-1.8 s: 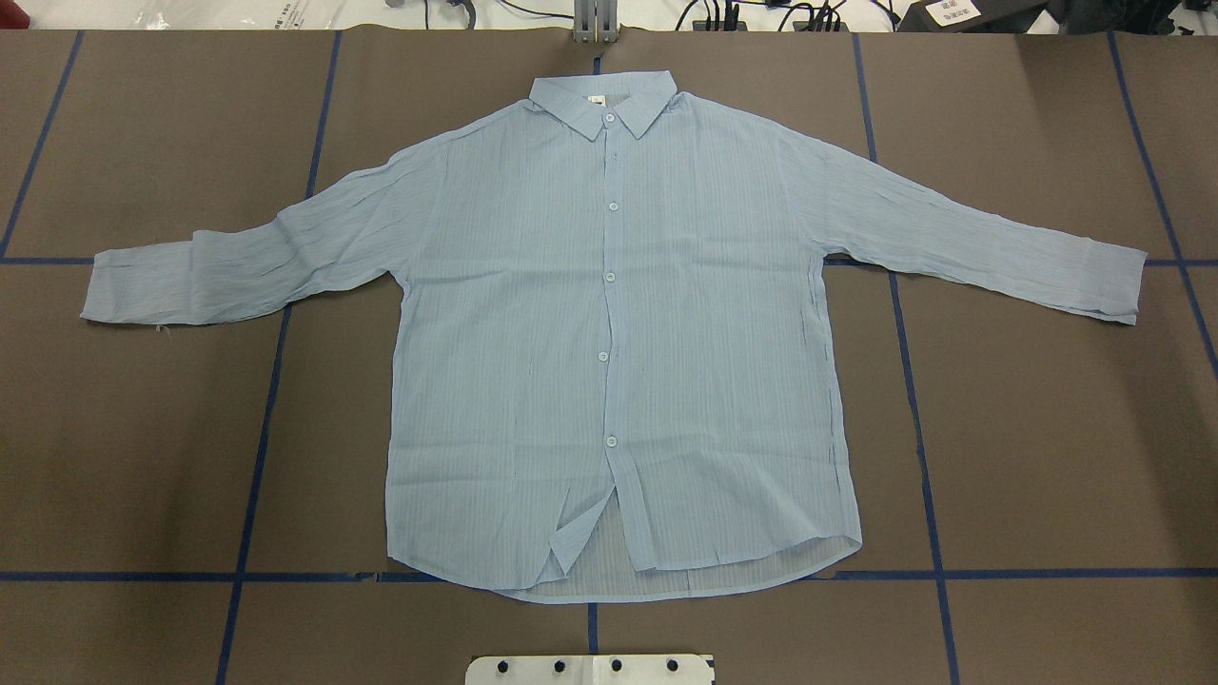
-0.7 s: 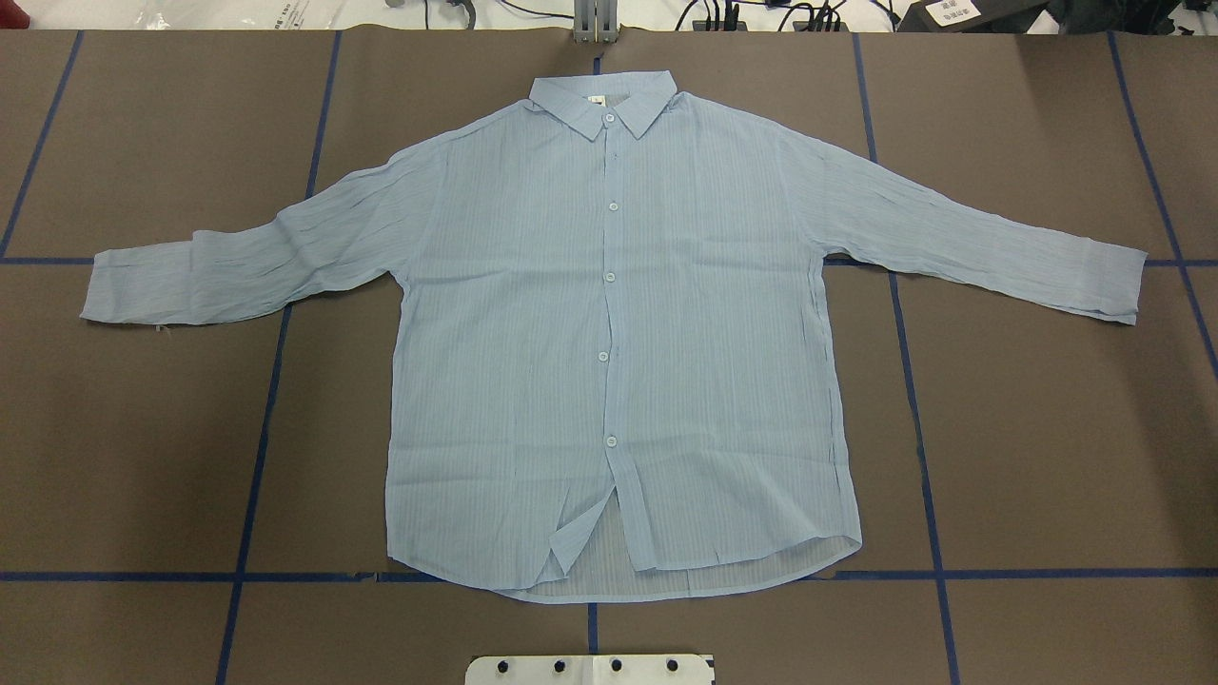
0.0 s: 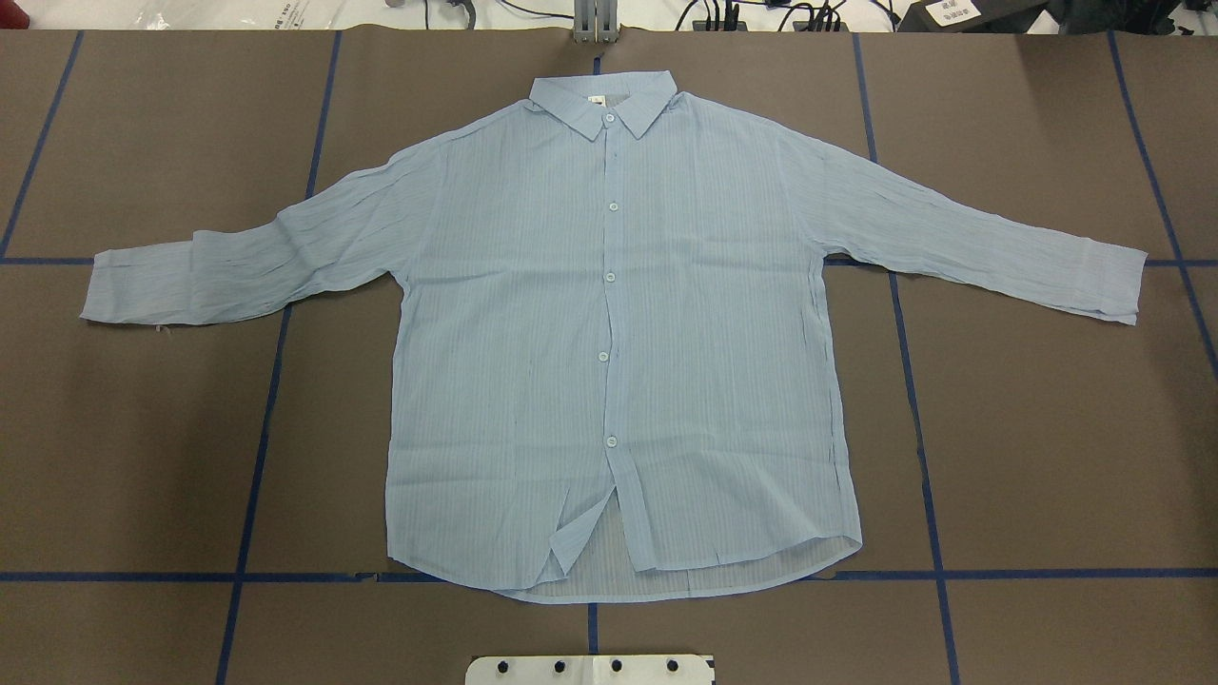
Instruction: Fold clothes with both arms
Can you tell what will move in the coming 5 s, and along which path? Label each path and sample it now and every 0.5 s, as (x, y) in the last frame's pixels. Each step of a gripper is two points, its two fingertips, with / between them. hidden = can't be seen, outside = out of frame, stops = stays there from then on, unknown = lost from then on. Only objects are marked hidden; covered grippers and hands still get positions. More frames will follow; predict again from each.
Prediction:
robot's right gripper: outside (1213, 284)/outside (1139, 264)/(1189, 243) (1122, 255)/(1170, 233) (1118, 264)/(1164, 238) (1116, 268)/(1157, 246) (1117, 263)/(1142, 249) (1122, 253)/(1126, 251) (1114, 236)/(1114, 236) (1053, 198)/(1053, 198) (901, 203)/(901, 203)

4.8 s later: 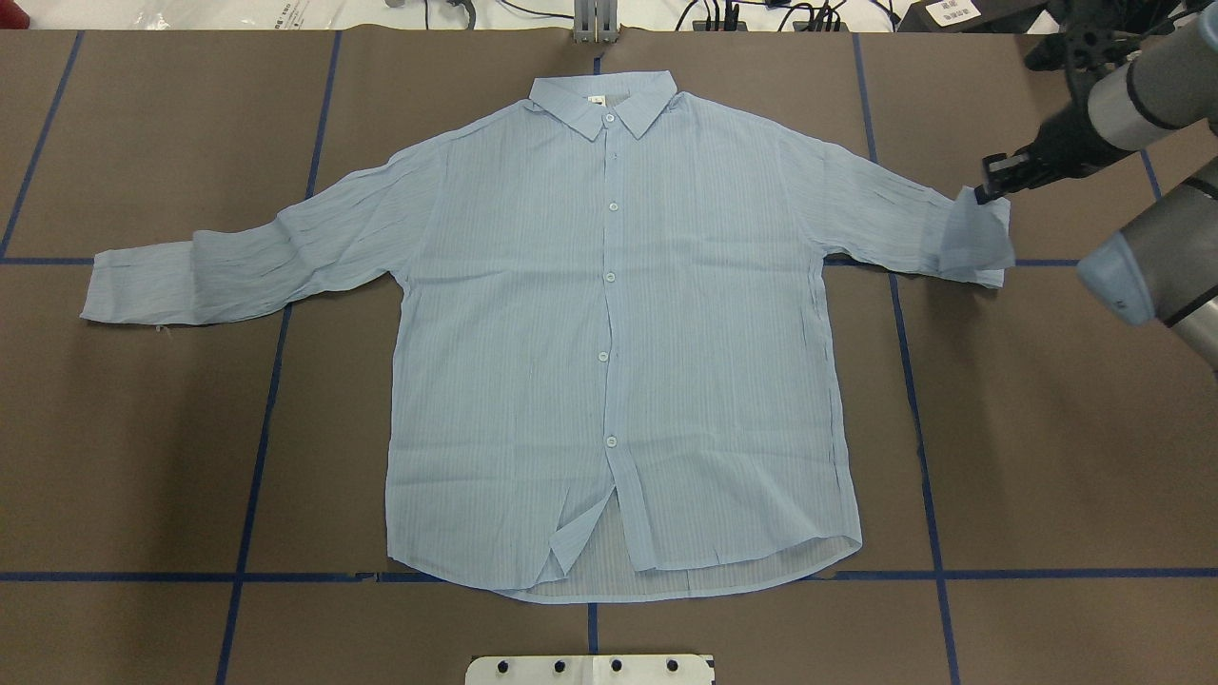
light blue shirt: (601, 325) (593, 328) (585, 330) (579, 333) stops
robot's left gripper: outside outside outside outside outside outside outside outside outside/(63, 232) (53, 288)/(116, 275) (63, 306)/(121, 296)
robot's right gripper: (980, 198)/(980, 198) (812, 210)/(812, 210) (680, 188)/(681, 188) (577, 152)/(577, 152) (538, 150)/(538, 150) (498, 158)/(499, 158) (468, 157)/(507, 163) (463, 156)/(534, 166) (541, 159)/(616, 166) (638, 181)/(715, 178) (650, 186)/(727, 183)

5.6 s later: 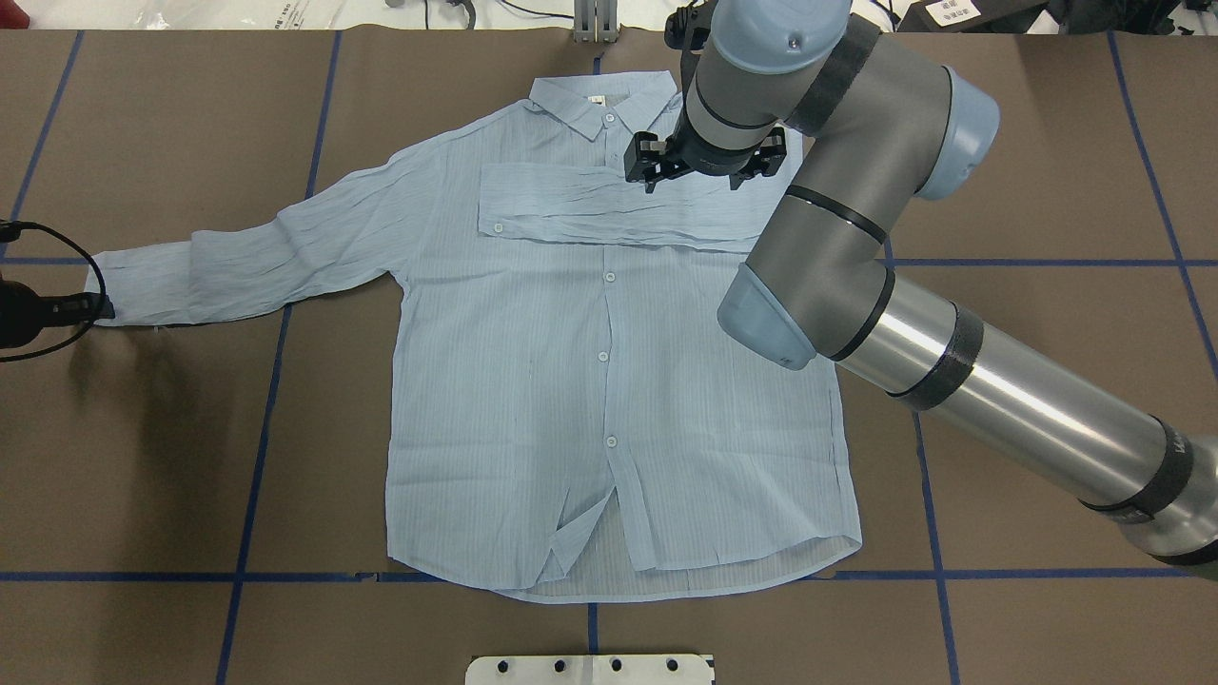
light blue shirt: (575, 335) (575, 335) (575, 335) (582, 335) (593, 336) (608, 339) (614, 342) stops
robot's left gripper: (64, 318)/(111, 310) (71, 318)/(105, 312) (91, 308)/(94, 307) (114, 282)/(114, 281) (214, 202)/(215, 202) (427, 133)/(428, 132) (624, 145)/(624, 144) (639, 179)/(639, 178) (708, 244)/(711, 241) (702, 311)/(750, 280) (608, 324)/(675, 291)
robot's right gripper: (651, 186)/(728, 183) (651, 186)/(728, 183) (658, 189)/(735, 186) (701, 198)/(777, 194) (802, 219)/(875, 206) (937, 249)/(1006, 226) (986, 265)/(1054, 242) (985, 268)/(1053, 245) (977, 267)/(1039, 245) (970, 266)/(1031, 244) (946, 266)/(1010, 249)

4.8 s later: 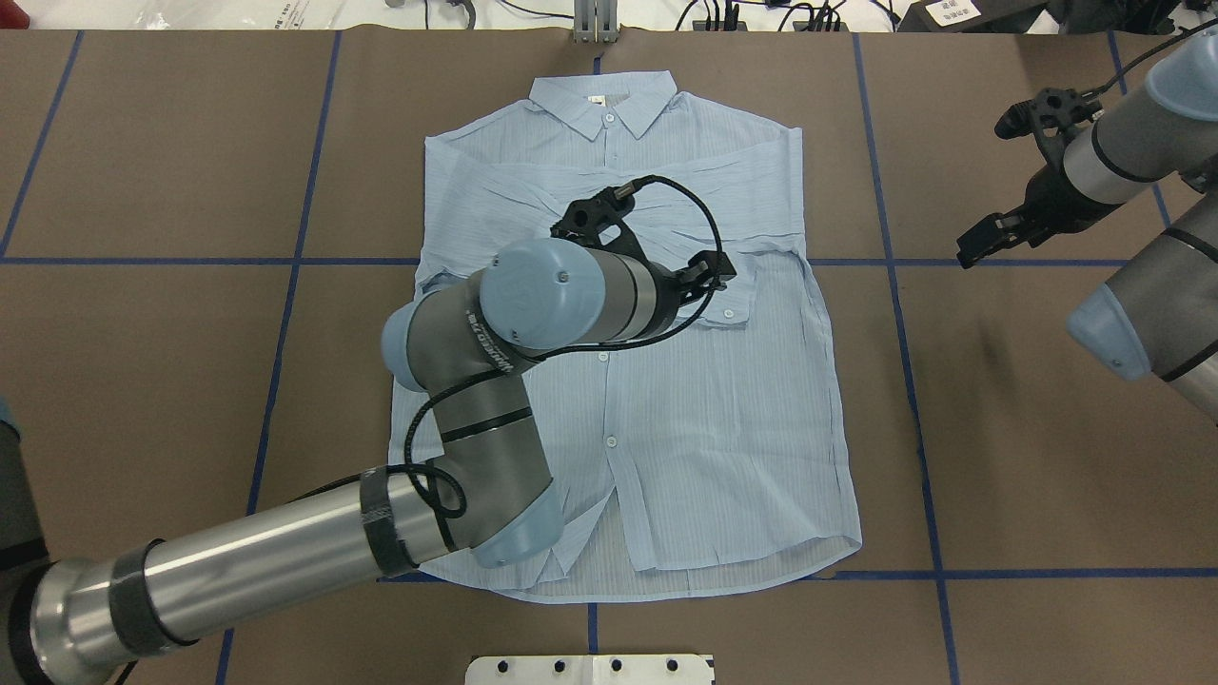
robot's left gripper: (657, 319)/(720, 282) (529, 343)/(601, 318) (427, 372)/(503, 354) (402, 379)/(479, 361) (403, 381)/(481, 363) (405, 381)/(478, 364) (405, 381)/(478, 363) (405, 381)/(478, 363) (401, 382)/(473, 365) (369, 460)/(444, 446) (345, 550)/(419, 536)
robot's right gripper: (963, 262)/(1025, 242) (908, 300)/(970, 289) (853, 390)/(917, 384) (818, 501)/(887, 497) (825, 530)/(888, 528) (843, 536)/(869, 535) (845, 541)/(870, 540) (849, 541)/(861, 541) (842, 542)/(842, 542) (833, 532)/(833, 532) (831, 526)/(831, 526)

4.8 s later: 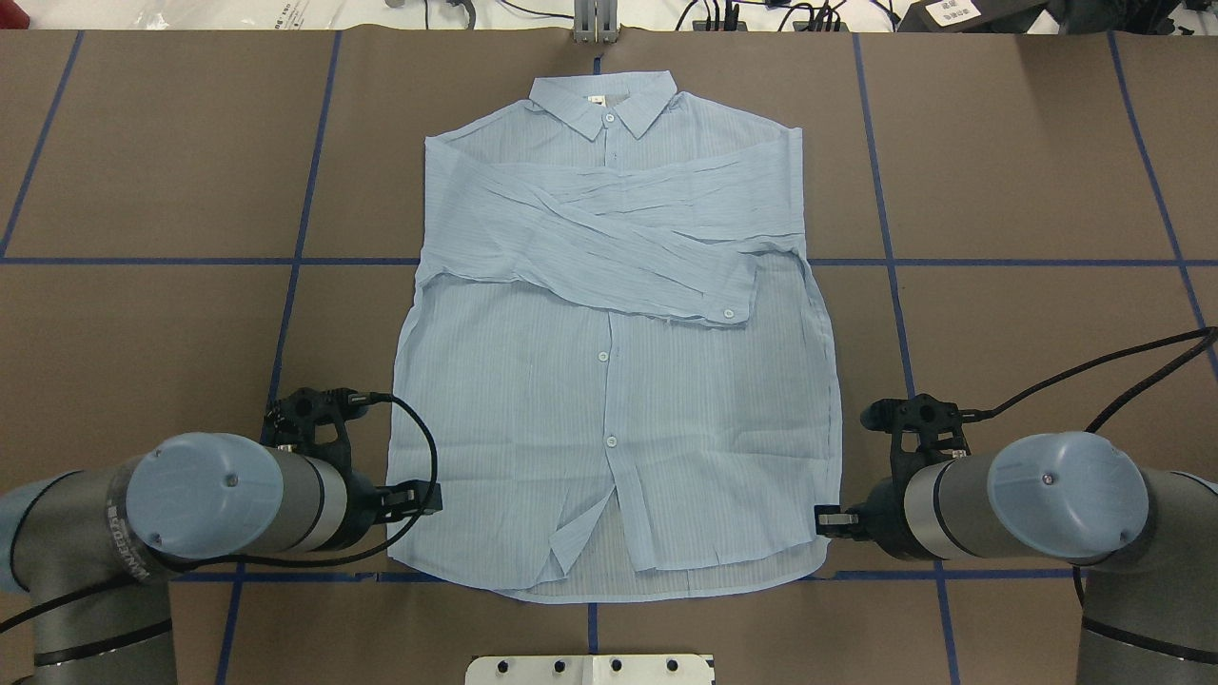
light blue shirt: (617, 344) (617, 344) (617, 344) (617, 344) (617, 344) (617, 344) (617, 343) (616, 338) (616, 331) (615, 324) (615, 317)
robot's left gripper: (353, 518)/(427, 505) (347, 566)/(420, 553) (360, 571)/(425, 560) (366, 563)/(425, 553) (375, 551)/(425, 542) (380, 550)/(424, 542) (388, 548)/(422, 543) (406, 544)/(413, 543) (411, 521)/(412, 521) (400, 482)/(401, 482) (392, 479)/(393, 479)
robot's right gripper: (832, 527)/(832, 527) (831, 522)/(831, 522) (833, 515)/(833, 515) (835, 510)/(835, 510) (837, 507)/(837, 507) (837, 506)/(837, 506) (839, 501)/(839, 501) (842, 497)/(842, 497) (843, 486)/(843, 486) (844, 454)/(844, 454) (861, 429)/(861, 429)

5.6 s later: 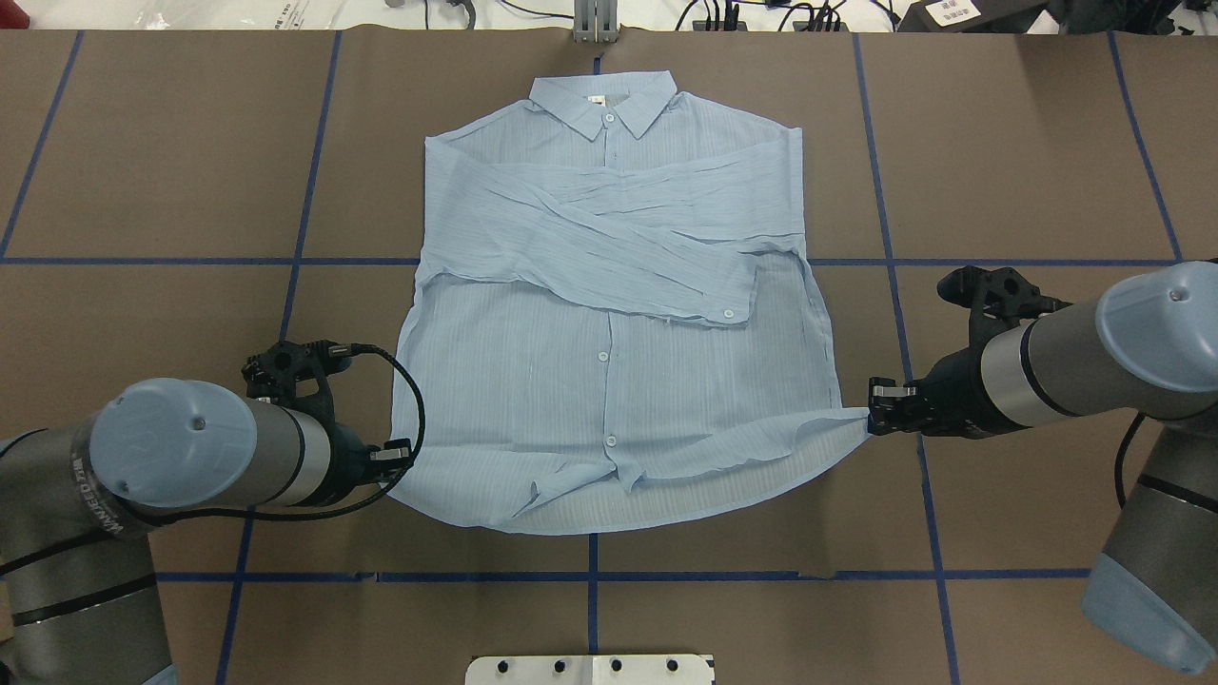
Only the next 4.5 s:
light blue shirt: (615, 308) (613, 301) (613, 298) (616, 282) (621, 255) (624, 235) (622, 223) (620, 214) (617, 207) (619, 202)
robot's left gripper: (387, 471)/(387, 471) (386, 461)/(386, 460) (390, 461)/(391, 461) (392, 420)/(392, 420) (396, 326)/(397, 326) (421, 250)/(421, 249) (410, 189)/(410, 189) (426, 158)/(426, 158) (413, 128)/(414, 128) (422, 118)/(422, 118)
robot's right gripper: (871, 425)/(871, 425) (871, 420)/(871, 420) (878, 402)/(878, 402) (863, 350)/(863, 350) (857, 273)/(857, 273) (849, 195)/(849, 195) (850, 153)/(850, 153) (840, 115)/(840, 115) (833, 98)/(833, 98) (823, 85)/(823, 85)

